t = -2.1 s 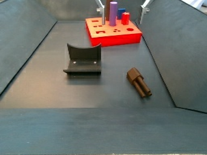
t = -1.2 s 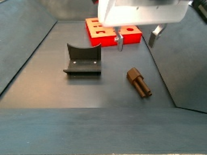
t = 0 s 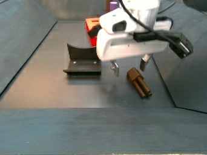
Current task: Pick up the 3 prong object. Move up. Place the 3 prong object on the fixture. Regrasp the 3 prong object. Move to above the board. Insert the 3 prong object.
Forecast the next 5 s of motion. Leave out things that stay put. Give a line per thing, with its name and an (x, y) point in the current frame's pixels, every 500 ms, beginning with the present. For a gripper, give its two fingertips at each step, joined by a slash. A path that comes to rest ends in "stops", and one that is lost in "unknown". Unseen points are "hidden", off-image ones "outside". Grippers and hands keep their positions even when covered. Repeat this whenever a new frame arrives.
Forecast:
brown three-prong object: (138, 82) (139, 82) (142, 80) (143, 79) (145, 73) (148, 64) (152, 54) (156, 43) (156, 25) (141, 20) (126, 15)
gripper: (118, 75)/(140, 70) (124, 83)/(145, 77) (132, 80)/(141, 78) (133, 78)/(143, 76) (134, 74)/(144, 71) (136, 66)/(146, 64) (137, 56)/(148, 54) (141, 44)/(152, 42) (141, 27)/(153, 26) (127, 19)/(140, 19) (115, 16)/(128, 17)

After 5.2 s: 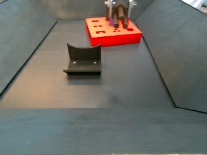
brown three-prong object: (120, 14) (109, 14) (100, 15) (91, 16) (84, 17) (84, 38) (84, 53) stops
gripper: (112, 16)/(125, 17) (102, 16)/(115, 16) (93, 15)/(106, 15) (86, 14)/(98, 14) (77, 14)/(90, 15) (79, 32)/(90, 32) (78, 50)/(89, 49) (74, 51)/(93, 50) (70, 39)/(94, 39) (67, 22)/(93, 22) (68, 3)/(94, 2)

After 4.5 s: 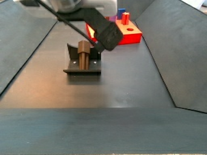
brown three-prong object: (84, 55) (84, 55) (84, 55) (84, 55) (84, 55) (84, 55) (84, 55) (84, 55) (84, 55) (84, 55) (81, 49)
gripper: (67, 22)/(93, 22) (68, 3)/(94, 2) (68, 6)/(94, 3) (68, 7)/(95, 3) (68, 7)/(95, 4) (67, 5)/(96, 3) (67, 4)/(96, 2) (71, 22)/(98, 20) (73, 40)/(98, 38) (74, 52)/(97, 50) (77, 48)/(88, 47)

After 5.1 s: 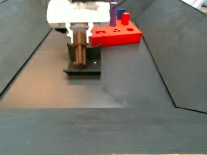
brown three-prong object: (80, 47) (74, 27) (68, 5) hidden hidden hidden hidden hidden (118, 1) (117, 7) (117, 12)
gripper: (75, 44)/(87, 44) (69, 25)/(82, 25) outside outside outside outside outside outside outside (113, 3)/(121, 4) (112, 9)/(120, 10)

